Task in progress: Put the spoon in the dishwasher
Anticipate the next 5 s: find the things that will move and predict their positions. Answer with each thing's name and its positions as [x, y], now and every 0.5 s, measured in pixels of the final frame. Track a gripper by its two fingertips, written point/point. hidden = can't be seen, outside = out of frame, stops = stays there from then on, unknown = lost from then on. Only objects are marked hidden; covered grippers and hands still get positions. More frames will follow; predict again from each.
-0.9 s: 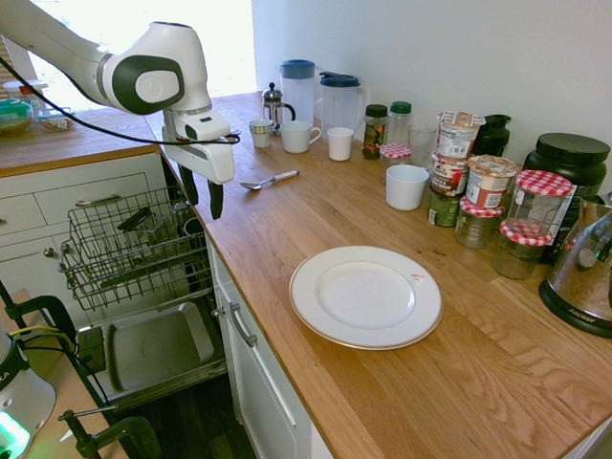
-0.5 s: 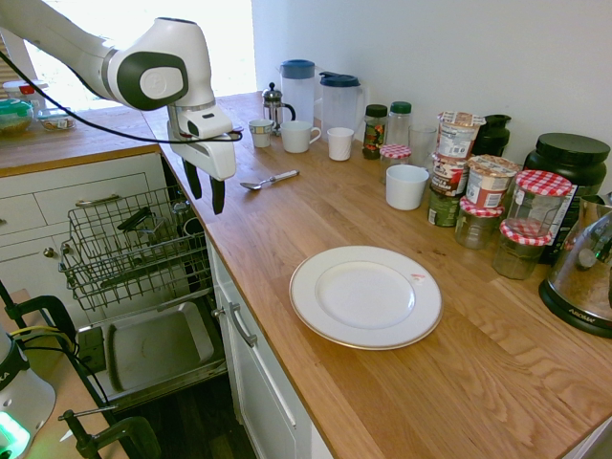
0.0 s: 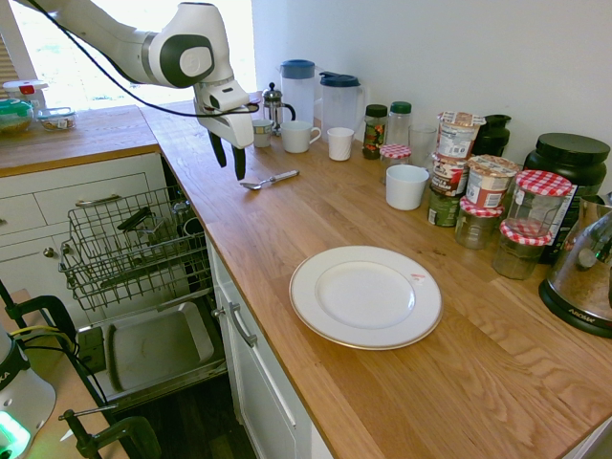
metal spoon with white handle: [269, 180] [269, 180] [269, 180] [269, 180] [269, 180] [269, 180] [270, 176] [251, 169] [229, 161] [203, 156] [133, 186]
gripper: [244, 176]/[228, 165] [266, 178]/[253, 167] [266, 188]/[253, 176] [267, 190]/[255, 179] [266, 188]/[258, 179] [267, 185]/[263, 181] [266, 181]/[266, 180] [248, 151]/[248, 151] [214, 145]/[214, 144] [196, 158]/[196, 158] [130, 187]/[130, 186]

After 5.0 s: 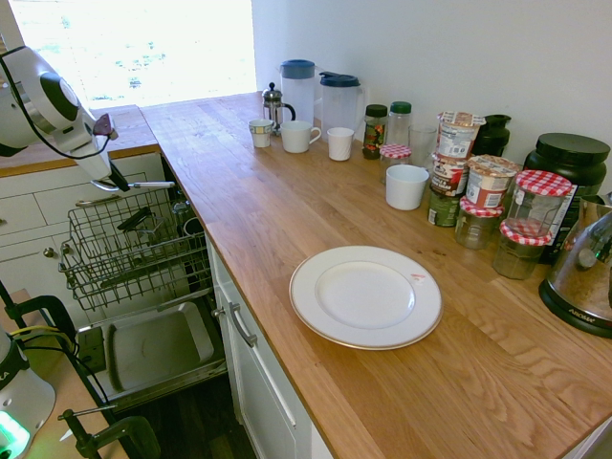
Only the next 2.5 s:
metal spoon with white handle: [133, 186] [115, 214] [130, 241] [139, 259] [141, 265] [138, 274]
gripper: [130, 187]/[130, 186] [106, 217]/[106, 216] [122, 244]/[122, 244] [132, 265]/[132, 265] [137, 265]/[137, 265] [138, 267]/[137, 262]

